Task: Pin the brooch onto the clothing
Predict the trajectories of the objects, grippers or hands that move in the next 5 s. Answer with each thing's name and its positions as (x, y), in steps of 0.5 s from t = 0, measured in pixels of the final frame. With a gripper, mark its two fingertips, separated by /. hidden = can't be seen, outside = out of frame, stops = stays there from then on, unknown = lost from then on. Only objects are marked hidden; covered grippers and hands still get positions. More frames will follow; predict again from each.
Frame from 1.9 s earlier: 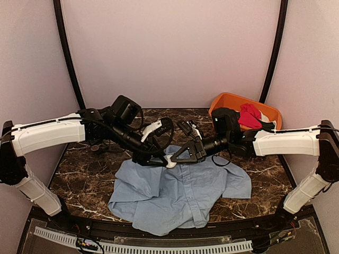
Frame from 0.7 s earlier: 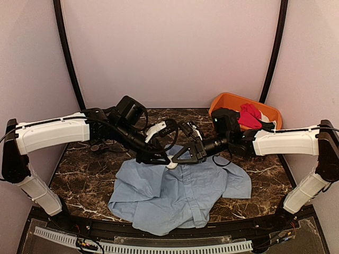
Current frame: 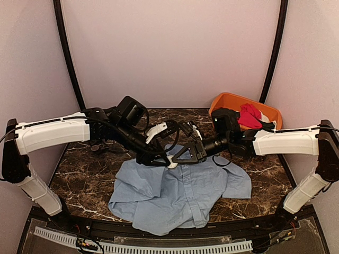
round white-backed brooch with dark face: (172, 162) (173, 158) (173, 158) (172, 170) (171, 170) (169, 172) (168, 169) (169, 154) (169, 143) stops
blue button-up shirt: (177, 189) (177, 189) (178, 188) (178, 187) (178, 187) (178, 187) (178, 186) (179, 182) (179, 179) stops
robot's left gripper: (167, 159)/(169, 164) (157, 142)/(164, 156) (153, 143)/(163, 163) (142, 137)/(156, 156) (129, 141)/(144, 153) (137, 164)/(149, 174) (141, 176)/(141, 177) (133, 139)/(134, 139) (123, 122)/(126, 124) (95, 130)/(110, 130) (95, 153)/(105, 144)
robot's right gripper: (173, 160)/(173, 160) (175, 156)/(175, 156) (174, 148)/(174, 149) (173, 130)/(174, 138) (192, 130)/(204, 128) (186, 164)/(195, 160) (192, 166)/(192, 166) (204, 137)/(204, 137) (208, 143)/(211, 142) (197, 124)/(208, 121) (198, 121)/(209, 118)

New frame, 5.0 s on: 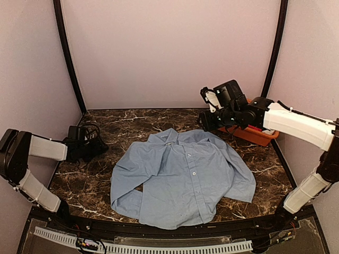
round white-backed brooch with pinkish face: hidden hidden (95, 148) (95, 148) (96, 148) (96, 148) (96, 148) (96, 140) (114, 127) (144, 130) (155, 136)
robot's left gripper: (95, 153)/(105, 144) (92, 153)/(99, 142) (91, 155)/(95, 144) (93, 151)/(95, 142) (94, 150)/(95, 144) (95, 150)/(95, 147) (94, 149)/(95, 148) (93, 141)/(93, 139) (112, 128)/(112, 126) (141, 130)/(141, 128) (153, 136)/(153, 135)
robot's right gripper: (198, 121)/(209, 118) (197, 121)/(209, 117) (198, 120)/(210, 116) (199, 118)/(211, 115) (200, 117)/(211, 114) (200, 117)/(211, 113) (200, 117)/(211, 114) (197, 117)/(209, 113) (189, 144)/(194, 125) (168, 142)/(170, 122) (162, 145)/(161, 131)

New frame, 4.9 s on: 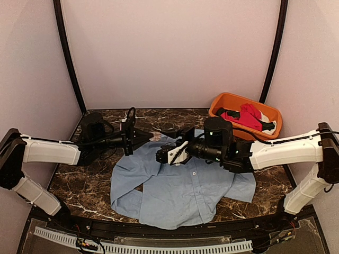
round white-backed brooch with pinkish face: (155, 137) (157, 133) (159, 132) hidden (166, 116) (168, 122) (168, 132) (167, 139) (167, 143) (166, 146) (164, 146)
robot's left gripper: (152, 137)/(152, 135) (155, 135)/(155, 133) (157, 132)/(157, 131) (158, 134)/(157, 126) (142, 122)/(139, 109) (144, 120)/(143, 112) (153, 129)/(153, 124) (157, 130)/(158, 128) (162, 144)/(163, 143) (164, 145)/(164, 144) (164, 145)/(164, 145)
robot's right gripper: (162, 146)/(161, 132) (162, 137)/(161, 131) (163, 136)/(163, 129) (163, 131)/(163, 130) (165, 120)/(165, 119) (171, 128)/(171, 128) (171, 131)/(171, 131) (171, 145)/(171, 145) (169, 148)/(169, 148) (169, 150)/(169, 150) (169, 152)/(169, 152)

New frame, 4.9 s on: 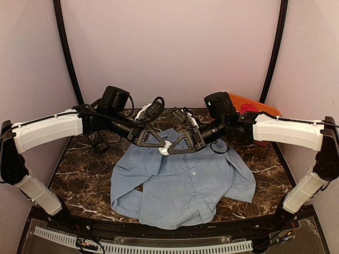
round white-backed brooch with pinkish face: (165, 148) (158, 136) (154, 131) (153, 129) (153, 129) (153, 128) (153, 128) (153, 128) (154, 130) (156, 132) (158, 133)
robot's left gripper: (164, 145)/(164, 145) (159, 138)/(159, 138) (148, 125)/(148, 125) (149, 128)/(149, 128) (149, 128)/(149, 127) (149, 128)/(149, 128) (149, 127)/(149, 127) (150, 128)/(149, 128) (152, 129)/(152, 129) (156, 132)/(156, 132) (161, 140)/(160, 138)
robot's right gripper: (169, 151)/(169, 151) (172, 145)/(173, 145) (168, 131)/(169, 131) (163, 120)/(163, 120) (159, 127)/(159, 127) (157, 127)/(157, 127) (156, 128)/(156, 128) (155, 131)/(155, 131) (158, 130)/(158, 130) (158, 132)/(158, 132) (161, 134)/(161, 134)

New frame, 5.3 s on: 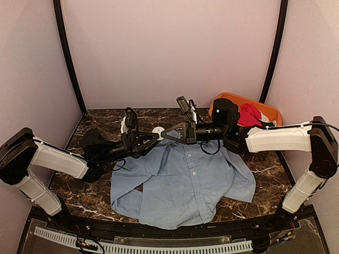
robot's left gripper: (159, 138)/(158, 135) (158, 136)/(156, 134) (159, 138)/(158, 137) (158, 137)/(158, 136) (157, 136)/(154, 132) (152, 134)/(150, 131) (154, 136)/(154, 135) (155, 136)/(155, 136) (155, 136)/(155, 136) (155, 138)/(155, 138) (156, 143)/(157, 141)
robot's right gripper: (162, 134)/(162, 134) (162, 132)/(162, 132) (163, 136)/(163, 136) (162, 135)/(162, 135) (159, 138)/(160, 138) (161, 136)/(161, 136) (160, 137)/(160, 137) (159, 136)/(159, 136) (159, 137)/(159, 136) (159, 138)/(159, 138) (158, 141)/(159, 141)

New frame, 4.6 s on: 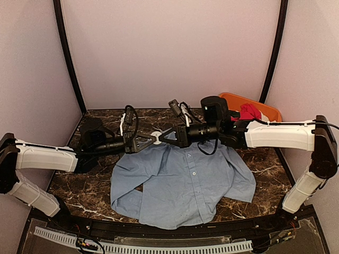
round white-backed brooch with dark face: (169, 143) (169, 143) (169, 143) (169, 143) hidden hidden hidden (149, 153) stops
round white-backed brooch with pinkish face: (157, 138) (160, 136) (162, 134) (186, 127) (214, 124) (239, 122) (234, 124) (229, 125) (227, 126) (226, 126) (223, 128)
blue button-up shirt: (179, 179) (179, 179) (179, 179) (179, 179) (179, 179) (179, 179) (172, 178) (165, 177) stops
robot's left gripper: (155, 139)/(156, 139) (156, 142)/(156, 141) (149, 139)/(148, 135) (145, 134)/(153, 134) (176, 124)/(188, 133) (187, 151)/(197, 162) (175, 159)/(177, 161) (166, 142)/(176, 154) (167, 135)/(179, 143) (169, 137)/(179, 147) (177, 146)/(179, 148)
robot's right gripper: (159, 139)/(159, 139) (158, 141)/(158, 140) (163, 138)/(163, 137) (189, 127)/(190, 127) (226, 120)/(227, 120) (241, 123)/(242, 123) (236, 125)/(236, 125) (231, 126)/(231, 126) (229, 126)/(230, 126) (227, 128)/(227, 128) (226, 127)/(227, 127)

